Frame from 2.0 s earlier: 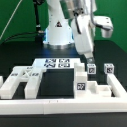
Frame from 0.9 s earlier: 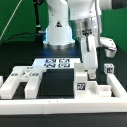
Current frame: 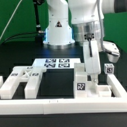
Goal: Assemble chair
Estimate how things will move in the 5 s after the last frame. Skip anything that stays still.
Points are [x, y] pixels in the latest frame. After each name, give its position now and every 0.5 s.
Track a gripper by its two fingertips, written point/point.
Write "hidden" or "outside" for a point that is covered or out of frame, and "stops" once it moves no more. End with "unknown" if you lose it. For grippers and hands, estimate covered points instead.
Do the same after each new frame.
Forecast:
white chair seat: [89, 86] [87, 85] [86, 85] [85, 84] [85, 83] [85, 83] [83, 79] [73, 66] [69, 63] [67, 64] [78, 58]
gripper: [94, 73]/[95, 82] [94, 78]/[95, 87] [92, 80]/[93, 89] [92, 82]/[93, 87] [92, 82]/[93, 87] [92, 82]/[93, 87] [85, 76]/[86, 80] [76, 68]/[80, 70] [67, 66]/[74, 67] [62, 65]/[70, 66] [67, 56]/[78, 55]

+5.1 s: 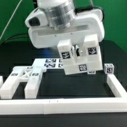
white chair seat: [80, 56] [77, 61] [74, 65] [73, 64] [72, 64] [71, 67] [71, 71] [71, 73] stops
gripper: [66, 56]/[77, 55] [59, 56]/[69, 55] [57, 59]/[67, 58] [56, 66]/[67, 65] [53, 63]/[63, 63] [55, 60]/[65, 60] [55, 63]/[65, 63] [50, 62]/[70, 63] [50, 62]/[69, 63] [49, 62]/[69, 63] [47, 64]/[67, 65]

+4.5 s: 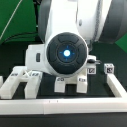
gripper: [49, 62]/[69, 63] [47, 64]/[67, 65] [42, 56]/[65, 55] [31, 47]/[53, 45] [31, 57]/[52, 56] [19, 63]/[41, 62] [20, 65]/[41, 64] [23, 76]/[44, 76] [25, 81]/[46, 81] [27, 82]/[41, 82] [29, 82]/[38, 82]

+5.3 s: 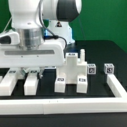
white chair back: [22, 77] [20, 53] [56, 32] [63, 38] [73, 40] [73, 42] [73, 44] [73, 43] [72, 42] [72, 46] [72, 50]
gripper: [27, 79]/[36, 79] [29, 49]/[39, 49] [63, 32]/[73, 31] [71, 37]/[81, 37] [80, 40]/[89, 40] [80, 42]/[89, 42] [81, 44]/[90, 44] [80, 44]/[89, 44] [79, 41]/[88, 41] [79, 45]/[88, 45] [79, 51]/[88, 51]

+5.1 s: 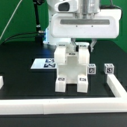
white chair seat: [72, 73] [71, 73] [65, 75] stops
white chair back: [72, 51] [71, 54] [66, 58] stops
gripper: [79, 52]/[88, 52] [78, 55]/[87, 55] [67, 56]/[87, 56] [68, 56]/[89, 56] [69, 44]/[90, 43] [69, 42]/[90, 42] [90, 37]/[111, 37] [98, 37]/[118, 37] [103, 56]/[121, 56] [103, 65]/[120, 65] [104, 67]/[120, 67]

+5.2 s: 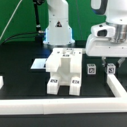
white cube nut with markers: [110, 69] [111, 69] [111, 60] [105, 45] [96, 32] [84, 31] [77, 40] [75, 46] [77, 47] [77, 48] [76, 49]
gripper: [106, 67]/[118, 67] [108, 67]/[116, 67] [108, 58]/[116, 58] [97, 30]/[106, 29] [90, 29]/[99, 28] [79, 28]/[87, 27] [72, 40]/[80, 40] [74, 43]/[82, 43] [73, 45]/[81, 44] [73, 46]/[81, 46] [73, 46]/[82, 46]

